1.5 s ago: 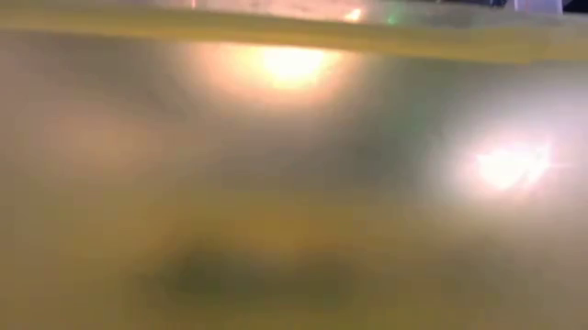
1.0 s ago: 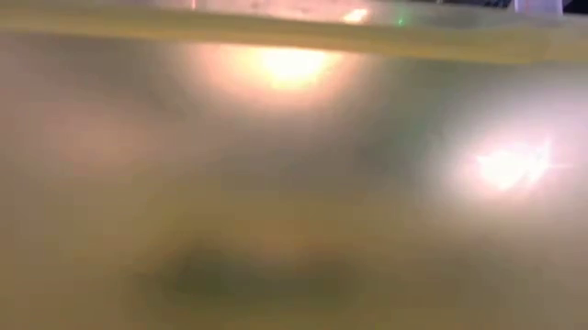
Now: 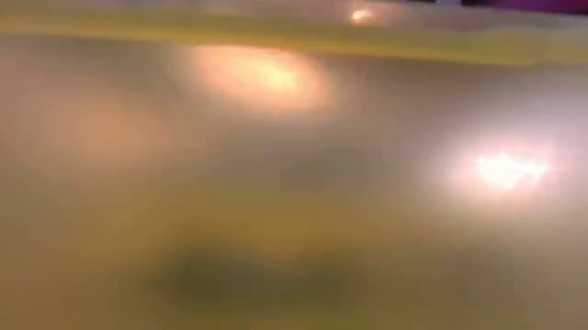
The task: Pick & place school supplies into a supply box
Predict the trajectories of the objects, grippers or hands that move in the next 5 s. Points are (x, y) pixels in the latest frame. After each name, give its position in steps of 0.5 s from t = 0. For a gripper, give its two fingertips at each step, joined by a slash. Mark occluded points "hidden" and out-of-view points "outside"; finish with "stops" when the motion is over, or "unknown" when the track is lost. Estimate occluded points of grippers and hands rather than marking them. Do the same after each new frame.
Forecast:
translucent yellow supply box: (294, 174) (296, 195) (299, 216) (322, 207) (331, 214) (327, 222) (323, 231) (320, 240) stops
purple-handled scissors: (537, 18) hidden hidden hidden (524, 96) hidden hidden hidden hidden hidden hidden
left gripper: outside outside (197, 58)/(203, 68) (197, 58)/(203, 68) (194, 69)/(200, 77) (193, 73)/(199, 81) (191, 78)/(198, 86) (190, 82)/(197, 90) (189, 82)/(198, 93) (198, 90)/(209, 107) (231, 117)/(217, 128)
right gripper: outside outside (519, 183)/(547, 188) (524, 179)/(551, 183) (519, 160)/(547, 165) (528, 182)/(559, 186) (537, 203)/(571, 208) (547, 225)/(583, 229) (548, 138)/(581, 142) (478, 125)/(510, 125) (469, 126)/(478, 150)

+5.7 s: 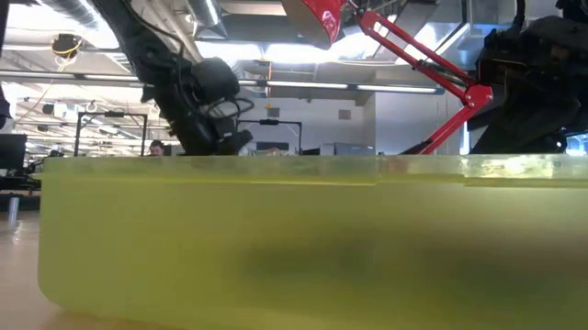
black pen: hidden hidden hidden hidden hidden hidden hidden hidden (396, 164) (386, 204) (322, 251)
left gripper: (253, 191)/(225, 195) (239, 211)/(211, 213) (226, 214)/(207, 214) (209, 214)/(197, 214) (193, 205)/(185, 205) (227, 186)/(218, 187) (320, 169)/(307, 172) (413, 152)/(397, 157) (467, 151)/(447, 156) (464, 174)/(439, 176) (374, 111)/(344, 116)
right gripper: (467, 126)/(469, 155) (467, 126)/(469, 155) (467, 126)/(469, 155) (467, 126)/(469, 155) (467, 126)/(469, 155) (472, 130)/(477, 157) (485, 140)/(495, 162) (498, 150)/(513, 167) (506, 156)/(524, 171) stops

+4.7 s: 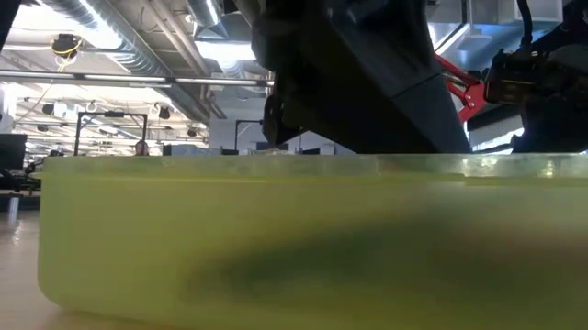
black pen: (358, 242) (299, 257) stops
left gripper: (478, 176)/(432, 179) (304, 68)/(286, 74) (260, 97)/(244, 95) (242, 180)/(227, 179) (244, 201)/(223, 201) (243, 206)/(220, 206) (241, 215)/(216, 215) (238, 226)/(215, 226) (232, 231)/(214, 231) (222, 232)/(211, 232) (214, 230)/(205, 230)

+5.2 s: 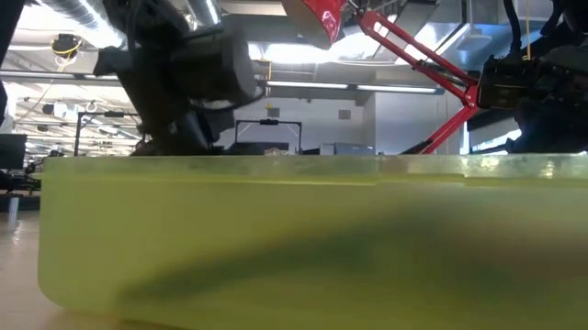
wooden pencil: hidden hidden (345, 72) (378, 131) hidden hidden hidden hidden hidden hidden hidden
left gripper: (211, 227)/(202, 227) (240, 143)/(230, 146) (254, 74)/(240, 80) (232, 134)/(214, 140) (248, 175)/(215, 178) (242, 131)/(206, 139) (229, 102)/(207, 116) (234, 107)/(227, 117) (237, 106)/(233, 115) stops
right gripper: (503, 156)/(522, 171) (506, 156)/(525, 171) (511, 156)/(529, 171) (511, 156)/(529, 171) (511, 156)/(529, 171) (465, 138)/(476, 153) (379, 123)/(386, 136) (329, 164)/(344, 174) (324, 191)/(339, 198) (326, 213)/(340, 216) (332, 210)/(341, 213)

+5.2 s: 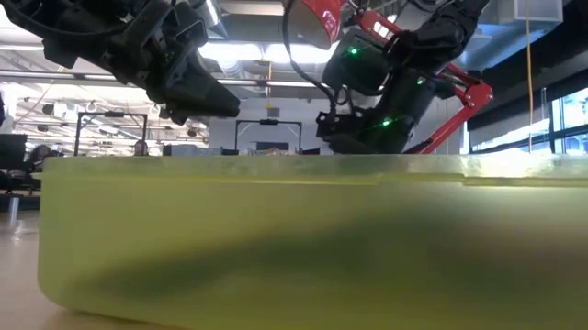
dark pen: hidden (372, 81) (384, 119) (404, 178) (418, 209) hidden hidden hidden hidden hidden hidden
left gripper: (238, 105)/(234, 114) (236, 108)/(233, 117) (235, 110)/(232, 118) (236, 109)/(233, 117) (237, 106)/(235, 117) (237, 103)/(236, 121) (256, 136)/(240, 146) (276, 183)/(251, 189) (271, 209)/(248, 211) (262, 214)/(251, 215) (276, 172)/(268, 174)
right gripper: (334, 209)/(342, 212) (399, 123)/(407, 131) (456, 129)/(467, 138) (486, 171)/(508, 180) (488, 150)/(521, 158) (494, 91)/(527, 94) (478, 84)/(498, 95) (476, 92)/(489, 101) (476, 93)/(487, 102) (476, 95)/(487, 103) (470, 117)/(483, 109)

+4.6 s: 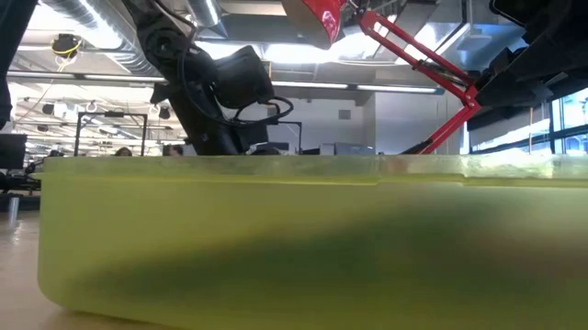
left gripper: (261, 214)/(253, 215) (279, 161)/(272, 164) (292, 112)/(286, 117) (295, 113)/(288, 120) (288, 120)/(277, 131) (266, 159)/(249, 165) (251, 184)/(229, 187) (253, 203)/(229, 205) (262, 220)/(238, 223) (259, 220)/(240, 223) (250, 220)/(237, 223)
right gripper: (476, 95)/(487, 104) (469, 123)/(481, 110) (468, 126)/(478, 120) stops

